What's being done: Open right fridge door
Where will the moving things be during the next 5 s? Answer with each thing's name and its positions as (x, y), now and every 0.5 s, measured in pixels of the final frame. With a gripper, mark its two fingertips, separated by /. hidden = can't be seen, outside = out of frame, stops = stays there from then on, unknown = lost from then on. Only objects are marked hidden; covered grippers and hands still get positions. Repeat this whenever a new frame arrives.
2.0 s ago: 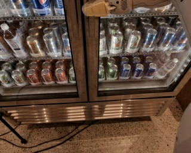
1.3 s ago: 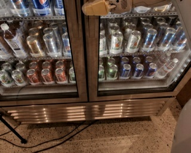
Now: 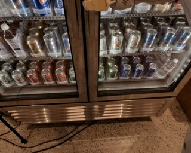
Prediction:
steel-framed glass fridge door: (138, 48) (138, 48) (138, 48) (138, 48) (138, 48) (137, 46) (137, 45) (137, 45) (137, 45) (138, 46) (142, 49)

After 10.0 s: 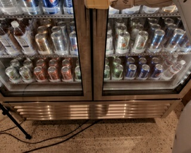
robot gripper: (85, 3)/(90, 1) (85, 3)/(90, 1) (85, 3)/(90, 1) (85, 3)/(90, 1) (85, 3)/(90, 1) (85, 4)/(90, 2) (84, 7)/(89, 3) (83, 10)/(88, 4) (83, 11)/(88, 5) (82, 12)/(87, 5) (81, 12)/(87, 5)

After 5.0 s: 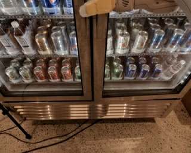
robot gripper: (81, 12)/(87, 5) (80, 12)/(86, 5) (78, 12)/(85, 5) (76, 13)/(85, 6) (74, 14)/(85, 7) (73, 14)/(84, 7) (74, 15)/(85, 8) (75, 16)/(87, 8) (74, 18)/(87, 10) (75, 20)/(89, 10) (76, 21)/(89, 11)

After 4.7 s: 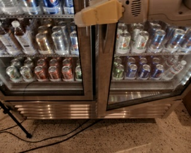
steel-framed glass fridge door: (142, 54) (142, 54) (142, 54) (142, 55) (142, 54) (141, 54) (139, 50) (137, 46) stops
robot gripper: (76, 20)/(89, 11) (76, 21)/(90, 11) (76, 22)/(90, 12) (76, 24)/(92, 13) (76, 24)/(92, 13) (77, 23)/(93, 12) (80, 22)/(95, 11) (83, 20)/(97, 10) (84, 20)/(97, 10) (85, 20)/(98, 10) (87, 21)/(99, 11)

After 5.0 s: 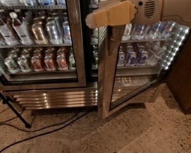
robot gripper: (87, 21)/(99, 11) (88, 22)/(100, 12) (88, 22)/(100, 12) (89, 19)/(101, 11) (94, 14)/(101, 9) (96, 13)/(102, 9) (97, 13)/(102, 9) (96, 14)/(102, 9) (90, 16)/(101, 10) (92, 20)/(106, 21) (93, 24)/(111, 31)

